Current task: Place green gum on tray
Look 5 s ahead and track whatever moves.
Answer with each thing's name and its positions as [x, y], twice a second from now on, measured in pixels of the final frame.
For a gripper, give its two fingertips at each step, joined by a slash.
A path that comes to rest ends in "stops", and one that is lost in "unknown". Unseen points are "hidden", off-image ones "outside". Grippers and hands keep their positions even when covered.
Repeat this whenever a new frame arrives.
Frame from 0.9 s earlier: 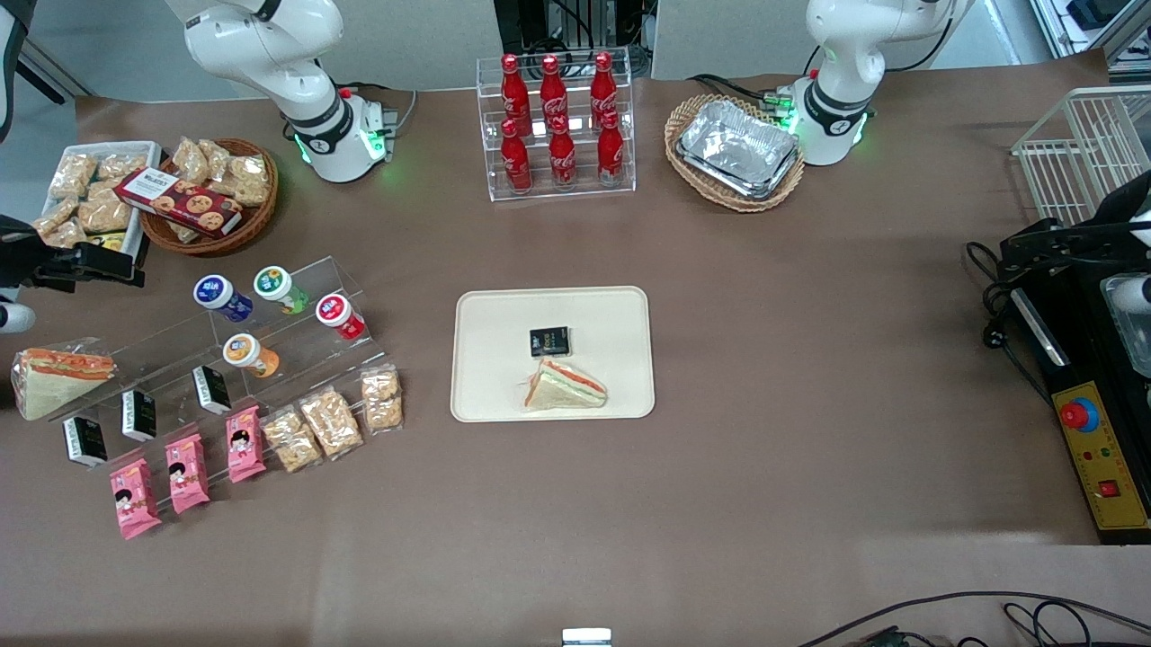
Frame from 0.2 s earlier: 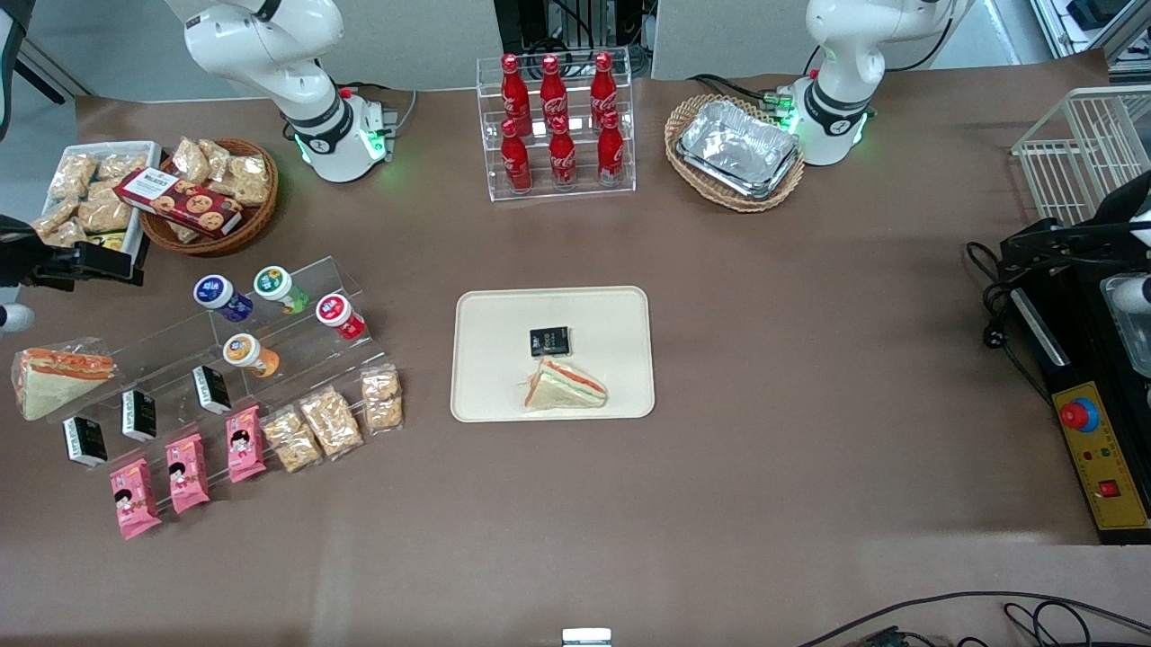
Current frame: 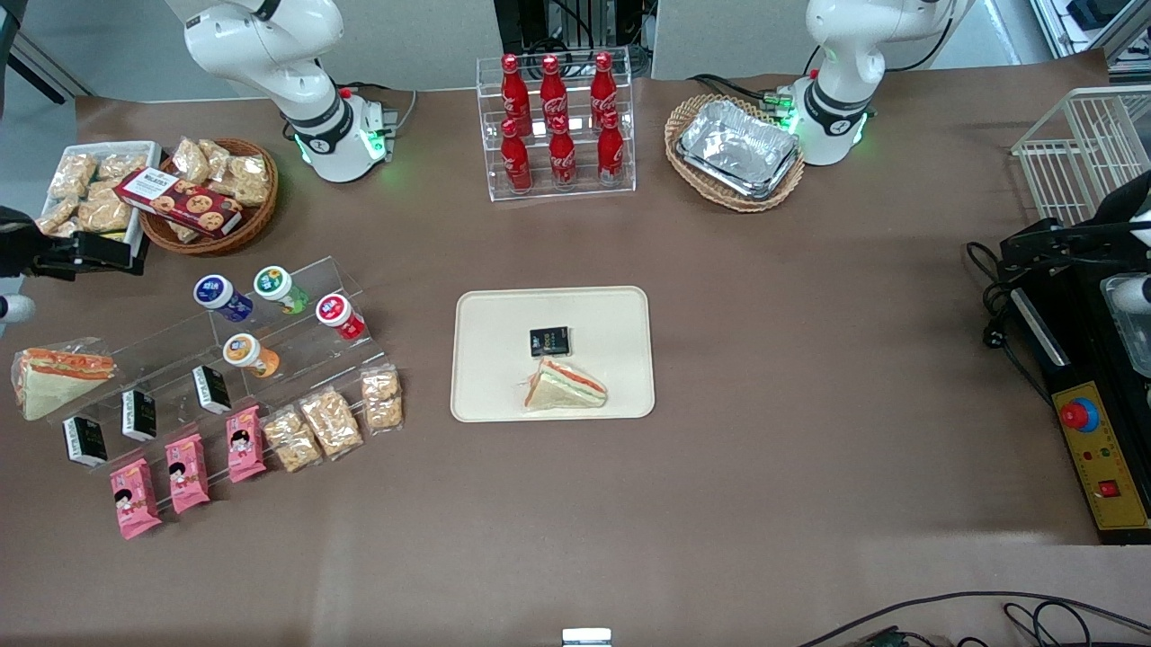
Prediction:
green gum bottle: [279, 288] [279, 288] [279, 288] [279, 288] [279, 288] [278, 287] [266, 285] [223, 257] [275, 256] [379, 276] [437, 289]
gripper: [80, 274]/[142, 268] [120, 244]/[178, 236] [183, 243]/[238, 235] [223, 270]/[274, 266] [245, 295]/[294, 292] [264, 298]/[294, 295] [247, 291]/[278, 287] [184, 259]/[219, 254] [252, 258]/[288, 253] [356, 277]/[389, 274] [420, 295]/[451, 292]

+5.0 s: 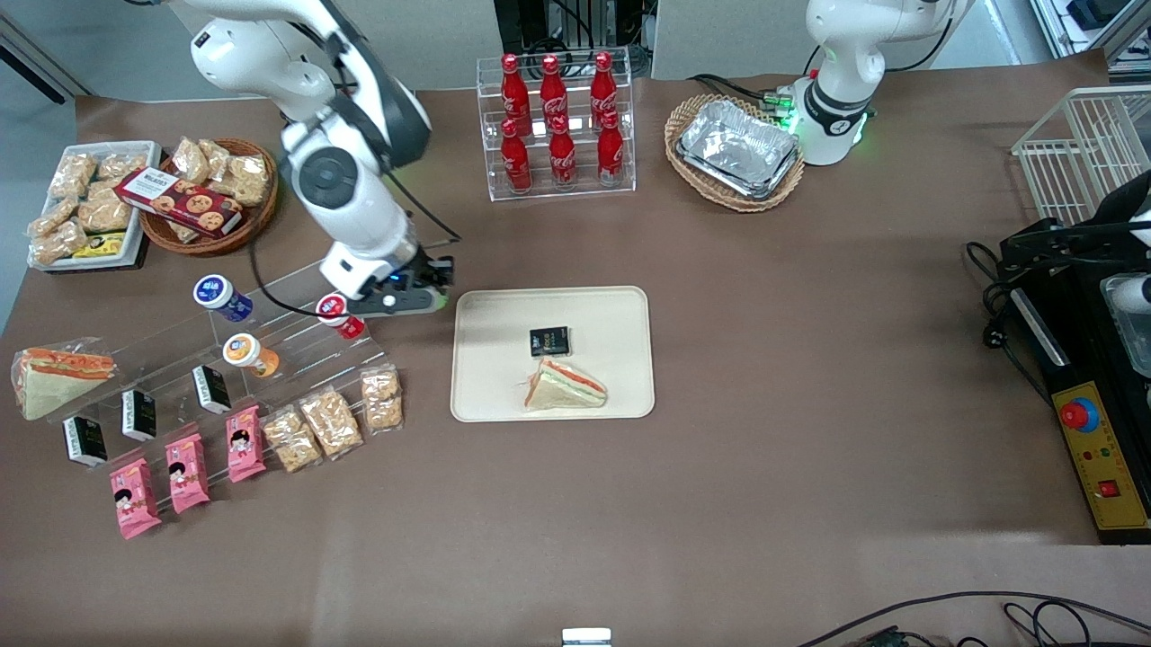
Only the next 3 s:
green gum bottle: [437, 289] hidden [486, 309] stops
gripper: [413, 293]/[444, 290] [469, 305]/[497, 301] [479, 311]/[507, 307] [458, 320]/[505, 315] [371, 317]/[420, 316] [241, 299]/[297, 297] unknown

